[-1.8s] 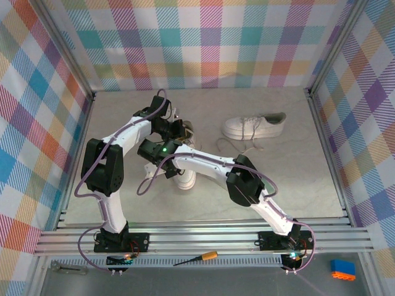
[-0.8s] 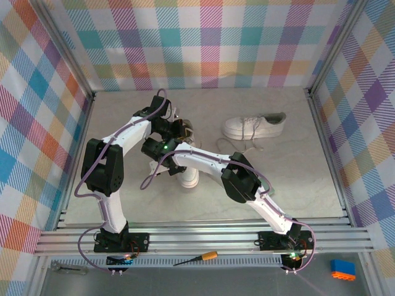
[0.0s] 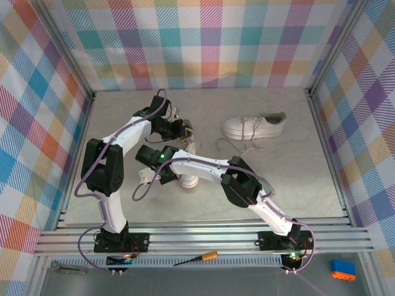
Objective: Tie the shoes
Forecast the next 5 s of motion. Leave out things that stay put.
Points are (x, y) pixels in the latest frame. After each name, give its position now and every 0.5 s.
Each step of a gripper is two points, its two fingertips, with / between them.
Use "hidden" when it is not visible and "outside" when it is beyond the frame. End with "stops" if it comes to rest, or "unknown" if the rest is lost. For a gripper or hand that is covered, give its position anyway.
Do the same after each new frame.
robot's right gripper: (166, 171)/(166, 171) (175, 176)/(175, 167) (184, 165)/(182, 154) (177, 163)/(174, 155) (182, 161)/(179, 156) (182, 157)/(179, 152) (181, 154)/(181, 154) (171, 161)/(171, 161) (159, 176)/(159, 176) (152, 186)/(152, 186) (147, 190)/(147, 190)

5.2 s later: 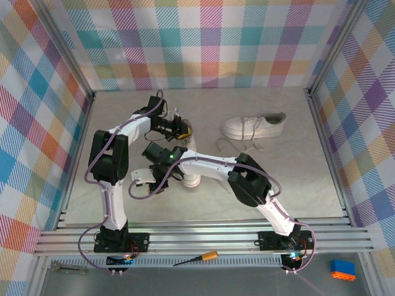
robot's right gripper: (150, 191)/(148, 183) (175, 173)/(180, 161) (215, 161)/(225, 159) (215, 182)/(226, 178) (215, 185)/(219, 183) (221, 168)/(221, 168) (234, 158)/(235, 158) (230, 155)/(230, 155) (210, 119)/(210, 119) (204, 116)/(204, 116) (204, 115)/(211, 115)

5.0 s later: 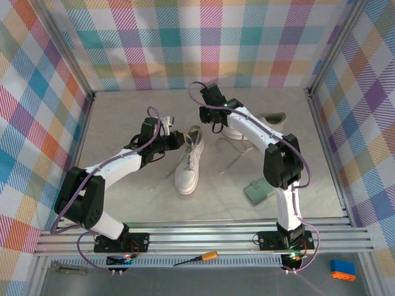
robot's right gripper: (205, 115)/(211, 115) (203, 137)/(208, 137) (194, 143)/(197, 145) (193, 143)/(194, 144) (197, 154)/(197, 154) (200, 158)/(204, 160) (209, 151)/(215, 155) (209, 149)/(214, 152) (209, 128)/(214, 129) (208, 132)/(213, 133) (214, 136)/(214, 136)

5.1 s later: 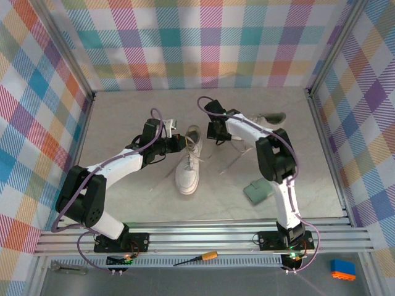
robot's right gripper: (217, 136)/(217, 136) (200, 114)/(200, 114) (185, 108)/(186, 108) (168, 109)/(169, 109) (196, 122)/(200, 123) (194, 147)/(194, 147) (195, 147)/(196, 147) (196, 148)/(196, 148) (196, 149)/(197, 149) (194, 149)/(197, 150) (194, 149)/(194, 149)

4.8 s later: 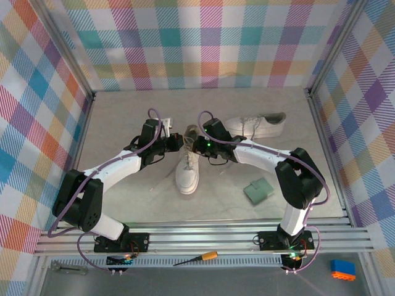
robot's left gripper: (183, 140)/(183, 140) (182, 140)/(182, 140) (179, 141)/(180, 141) (179, 142)/(179, 142) (178, 142)/(178, 142) (174, 141)/(175, 141) stops
robot's right gripper: (194, 149)/(194, 149) (198, 147)/(198, 147) (199, 146)/(199, 146) (202, 149)/(202, 149) (207, 152)/(207, 152) (213, 163)/(213, 163) (203, 156)/(215, 158) (196, 148)/(204, 153) (194, 145)/(199, 149) (194, 142)/(196, 145) (201, 142)/(201, 142)

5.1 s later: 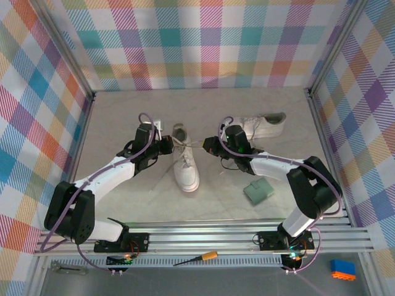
robot's left gripper: (170, 141)/(171, 140) (163, 145)/(164, 145) (167, 150)/(167, 150) (175, 148)/(175, 148) (184, 139)/(184, 139) (168, 147)/(168, 147) (162, 149)/(162, 149) (161, 148)/(161, 148) (139, 145)/(152, 138) (158, 140)/(170, 135) (170, 132)/(170, 132)
robot's right gripper: (203, 143)/(203, 143) (213, 149)/(213, 149) (211, 152)/(211, 152) (202, 159)/(202, 159) (202, 159)/(202, 159) (207, 158)/(207, 158) (206, 154)/(206, 154) (207, 155)/(207, 155) (203, 159)/(218, 152) (210, 158)/(225, 153) (215, 157)/(230, 154)

